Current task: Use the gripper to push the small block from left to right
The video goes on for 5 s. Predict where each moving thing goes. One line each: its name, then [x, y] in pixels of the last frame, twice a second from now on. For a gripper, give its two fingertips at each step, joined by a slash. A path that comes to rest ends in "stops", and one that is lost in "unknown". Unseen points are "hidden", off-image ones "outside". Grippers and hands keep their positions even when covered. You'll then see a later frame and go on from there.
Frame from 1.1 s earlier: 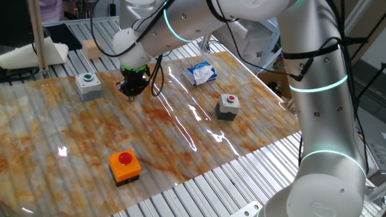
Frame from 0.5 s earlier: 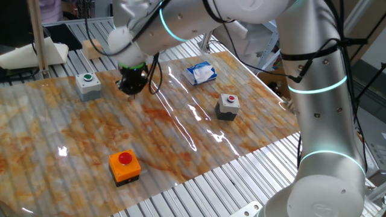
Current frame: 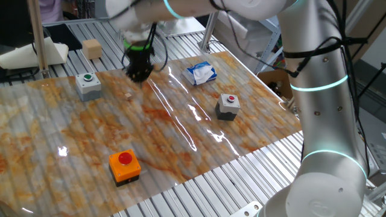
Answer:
gripper: [140, 88]/[140, 88] [148, 81]/[148, 81] [153, 75]/[153, 75] [151, 75]/[155, 74] [149, 75]/[158, 74] stops

